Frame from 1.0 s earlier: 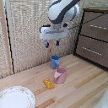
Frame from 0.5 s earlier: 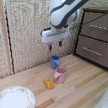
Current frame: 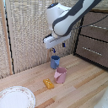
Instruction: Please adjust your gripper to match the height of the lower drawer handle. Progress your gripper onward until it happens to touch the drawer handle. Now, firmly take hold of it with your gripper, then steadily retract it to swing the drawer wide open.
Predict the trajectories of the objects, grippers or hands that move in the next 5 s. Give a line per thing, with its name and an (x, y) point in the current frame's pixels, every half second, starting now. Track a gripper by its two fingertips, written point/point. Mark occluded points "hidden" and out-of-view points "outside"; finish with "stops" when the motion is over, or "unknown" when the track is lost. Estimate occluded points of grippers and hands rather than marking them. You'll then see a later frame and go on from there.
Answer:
gripper: (63, 47)/(55, 51) (66, 48)/(58, 53) (68, 49)/(62, 56) (71, 51)/(66, 59) (72, 53)/(69, 61) (79, 51)/(76, 59) (86, 49)/(83, 57) (93, 49)/(90, 56) (95, 49)/(91, 57) (94, 51)/(91, 55) (93, 51)/(92, 52)

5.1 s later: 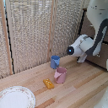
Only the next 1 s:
brown fabric drawer with metal handle: (92, 52) (91, 53) (89, 56)
gripper: (91, 52)/(91, 53) (85, 54)/(84, 55) (80, 57)/(79, 58)

